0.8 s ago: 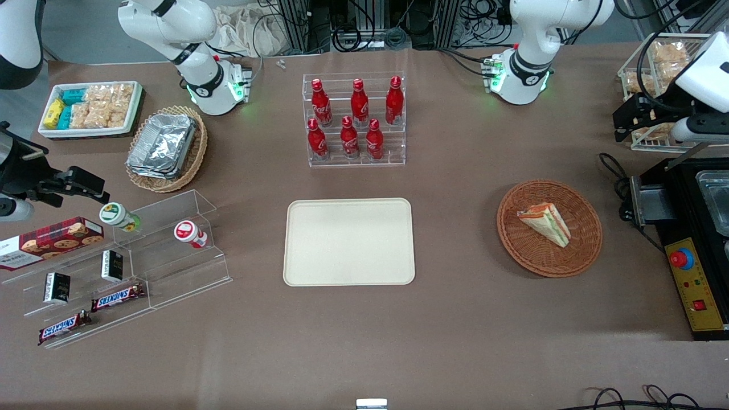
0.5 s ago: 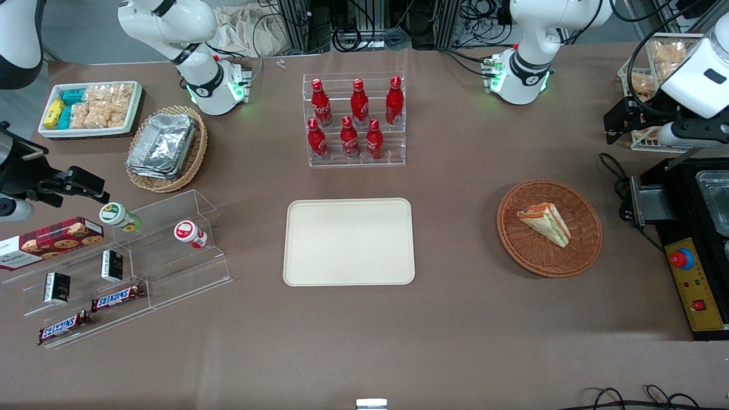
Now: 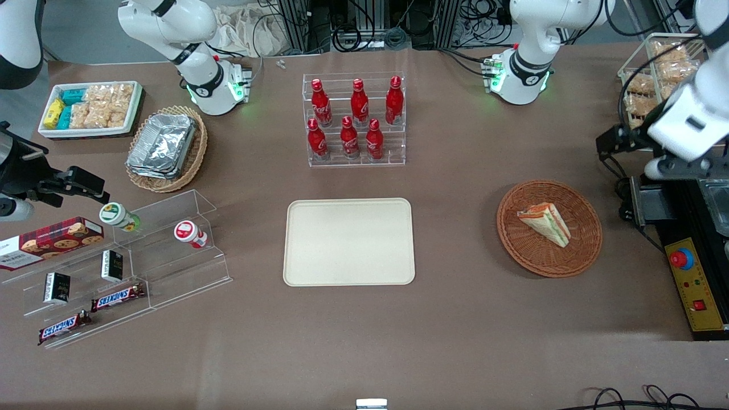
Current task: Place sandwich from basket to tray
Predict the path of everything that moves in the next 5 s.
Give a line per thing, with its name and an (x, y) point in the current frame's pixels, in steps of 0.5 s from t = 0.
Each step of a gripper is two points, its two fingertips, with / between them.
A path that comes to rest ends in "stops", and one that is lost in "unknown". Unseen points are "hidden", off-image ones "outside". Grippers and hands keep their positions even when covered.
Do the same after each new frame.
triangular sandwich: (546, 222) (546, 222) (546, 222) (546, 222) (546, 222) (555, 218) (492, 214) (429, 218) (398, 228) stops
gripper: (600, 159)/(648, 158) (582, 205)/(617, 190) (561, 225)/(581, 201) (544, 227)/(560, 203) (539, 229)/(551, 212) (548, 221)/(556, 213) (496, 198)/(503, 196) (411, 200)/(418, 201) (393, 221)/(400, 221) (390, 226)/(399, 227) (382, 233)/(414, 233)

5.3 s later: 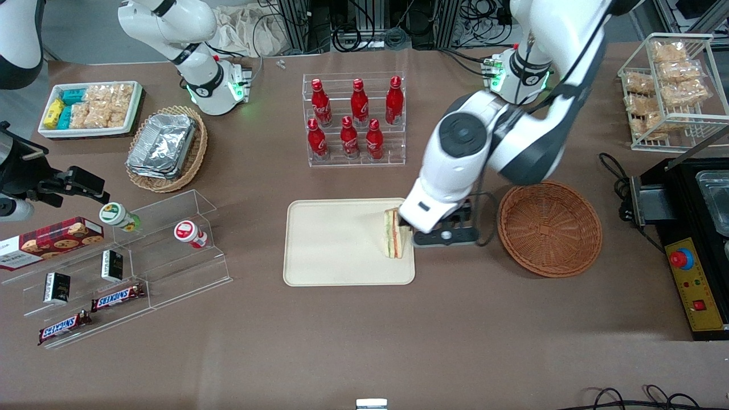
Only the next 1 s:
gripper: (413, 229)/(451, 226) (496, 208)/(539, 208) (550, 174)/(596, 171)

